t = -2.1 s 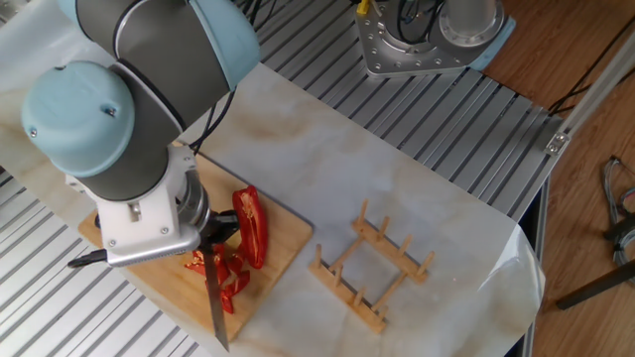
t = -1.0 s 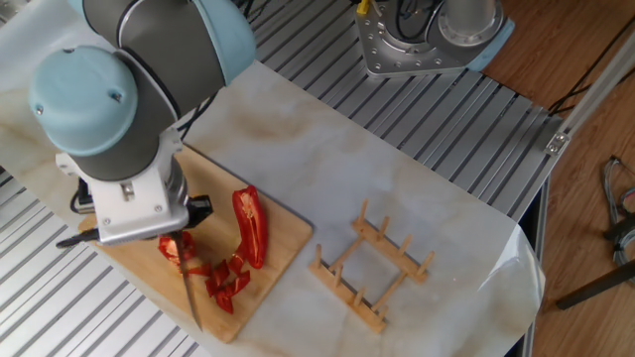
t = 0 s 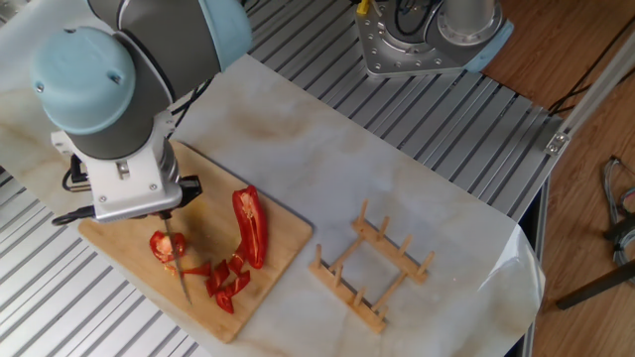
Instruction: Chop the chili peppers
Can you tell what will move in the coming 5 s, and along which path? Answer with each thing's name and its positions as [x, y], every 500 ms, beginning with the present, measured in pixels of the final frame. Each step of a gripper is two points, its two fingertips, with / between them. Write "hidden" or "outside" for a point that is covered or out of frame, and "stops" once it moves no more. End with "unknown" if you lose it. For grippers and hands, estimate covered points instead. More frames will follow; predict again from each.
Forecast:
steel knife: [166, 219] [167, 225] [169, 232] [170, 247] [170, 264] [169, 272] [169, 271] [167, 268] [162, 264] [154, 256] [152, 248]
gripper: [167, 213]/[166, 214] [178, 207]/[177, 207] [173, 220]/[172, 220] [172, 244]/[171, 244] [174, 264]/[173, 264] [171, 273]/[170, 273] [174, 270]/[173, 270] [171, 266]/[170, 266] [163, 262]/[163, 262] [155, 253]/[154, 254] [152, 245]/[151, 246]

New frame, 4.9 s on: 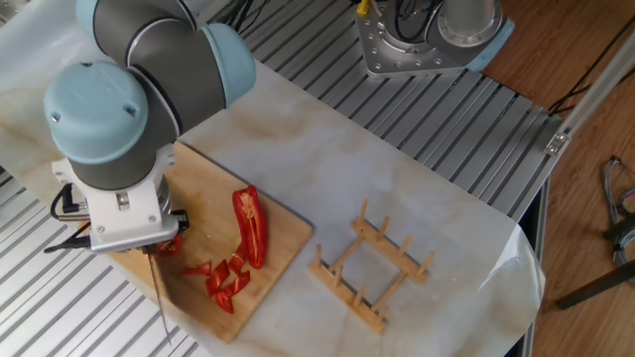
steel knife: [150, 249] [159, 243] [176, 250] [175, 258] [174, 269] [179, 271] [190, 270] [198, 262] [193, 241] [188, 224] [186, 222]
thin red pepper slice: [197, 271] [197, 271] [197, 271] [197, 271] [197, 271] [200, 269] [210, 265] [218, 262] stops
gripper: [150, 247]/[150, 247] [158, 240]/[157, 240] [178, 247]/[177, 247] [181, 265]/[180, 265] [176, 269]/[176, 269] [179, 268]/[179, 268] [193, 267]/[192, 267] [201, 262]/[200, 262] [195, 232]/[194, 232] [192, 217]/[191, 217] [190, 217]/[189, 217]

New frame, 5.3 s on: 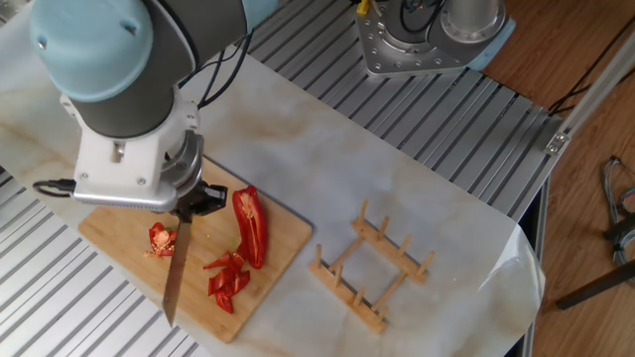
steel knife: [185, 220] [177, 219] [173, 218] [159, 239] [157, 240] [158, 242] [161, 242] [171, 234] [177, 227] [188, 226] [186, 229]
red pepper stem end with seeds: [165, 241] [165, 241] [165, 241] [165, 241] [165, 241] [165, 241] [168, 240] [177, 236] stops
gripper: [189, 214]/[188, 214] [182, 214]/[181, 214] [177, 215]/[176, 214] [162, 238]/[161, 238] [159, 240]/[158, 240] [158, 240]/[157, 240] [162, 243]/[161, 243] [174, 238]/[173, 239] [178, 229]/[178, 229] [188, 225]/[187, 225] [189, 229]/[188, 229]

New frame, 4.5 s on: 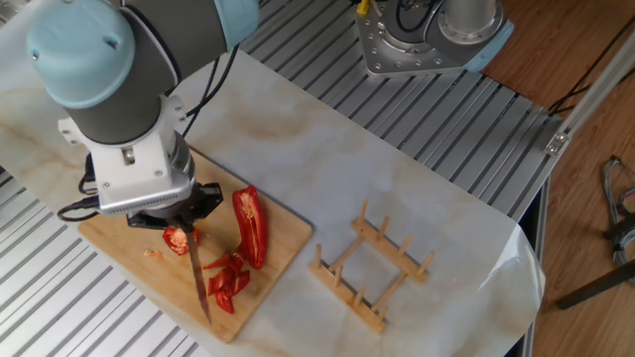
steel knife: [188, 226] [186, 229] [183, 230] [183, 230] [183, 232] [184, 229] [178, 218] [180, 215] [179, 218] [178, 221] [178, 224]
gripper: [190, 225]/[189, 226] [187, 230]/[186, 230] [185, 229]/[184, 229] [185, 230]/[184, 230] [184, 231]/[183, 232] [185, 228]/[185, 228] [180, 215]/[179, 216] [182, 213]/[181, 213] [182, 213]/[181, 213] [180, 217]/[180, 217] [180, 222]/[179, 223]

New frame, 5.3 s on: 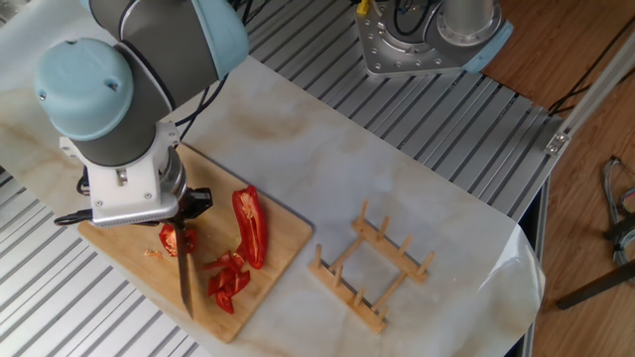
steel knife: [179, 226] [178, 225] [173, 226] [172, 228] [172, 228] [168, 230] [165, 233] stops
red pepper stem end with seeds: [178, 239] [177, 239] [172, 241] [170, 242] [170, 242] [167, 242] [163, 241] stops

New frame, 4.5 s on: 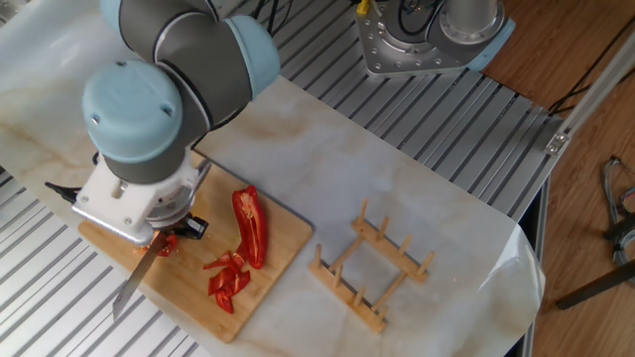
steel knife: [163, 237] [164, 236] [166, 234] [164, 235] [162, 235] [162, 235] [179, 238] [188, 238] [190, 237] stops
red pepper stem end with seeds: [161, 241] [162, 240] [163, 239] [161, 239] [159, 238] [160, 238] [177, 243] [187, 244] stops
gripper: [170, 228]/[169, 228] [177, 226]/[176, 226] [177, 221]/[176, 221] [174, 223]/[173, 222] [171, 223]/[170, 223] [178, 227]/[177, 227] [193, 233]/[192, 233] [200, 229]/[199, 229] [198, 227]/[197, 227] [202, 229]/[201, 228] [203, 227]/[202, 227]

